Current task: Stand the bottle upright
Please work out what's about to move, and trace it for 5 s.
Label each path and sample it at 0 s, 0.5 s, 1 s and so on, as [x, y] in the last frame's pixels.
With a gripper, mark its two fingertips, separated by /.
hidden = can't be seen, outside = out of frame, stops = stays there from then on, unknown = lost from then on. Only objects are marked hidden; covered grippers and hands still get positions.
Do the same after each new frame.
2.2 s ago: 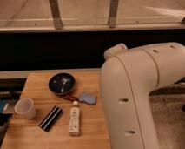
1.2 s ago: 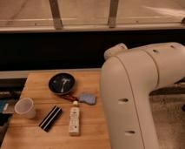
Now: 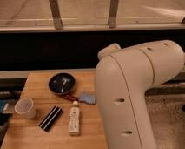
robot's right gripper: [107, 83]/[120, 81] [92, 91]/[106, 88] [77, 96]/[92, 93] [75, 99]/[90, 95] [68, 109]/[82, 103] [65, 112]/[79, 106] [66, 109]/[79, 103] [68, 109]/[81, 103] [69, 109]/[83, 104] [69, 110]/[83, 105] [72, 110]/[79, 107]

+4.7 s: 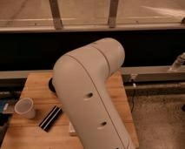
robot's right gripper: [70, 110]/[82, 105] [74, 109]/[77, 108] [74, 104]/[76, 104] [74, 94]/[75, 94] [70, 85]/[71, 84] [67, 81]/[68, 80] [68, 82]/[69, 82] [68, 84]/[70, 84] [68, 83]/[69, 82] [66, 82]/[67, 82] [66, 82]/[67, 81]

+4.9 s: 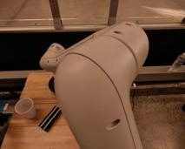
robot's right gripper: [66, 82]/[67, 81] [66, 82]/[68, 81] [68, 81]/[69, 81] [71, 80]/[73, 79] [74, 79]/[75, 78] [74, 77]/[75, 77] [74, 77]/[75, 77] [72, 77]/[73, 76] [72, 75]/[73, 74] [72, 76]/[74, 75] [71, 78]/[72, 77]

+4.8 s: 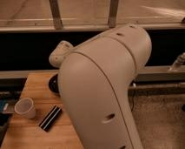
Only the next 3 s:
robot's right gripper: [71, 77]/[72, 77] [71, 78]/[72, 77] [73, 79]/[74, 79] [69, 82]/[81, 79] [69, 79]/[78, 77] [74, 78]/[75, 78] [77, 81]/[78, 81]

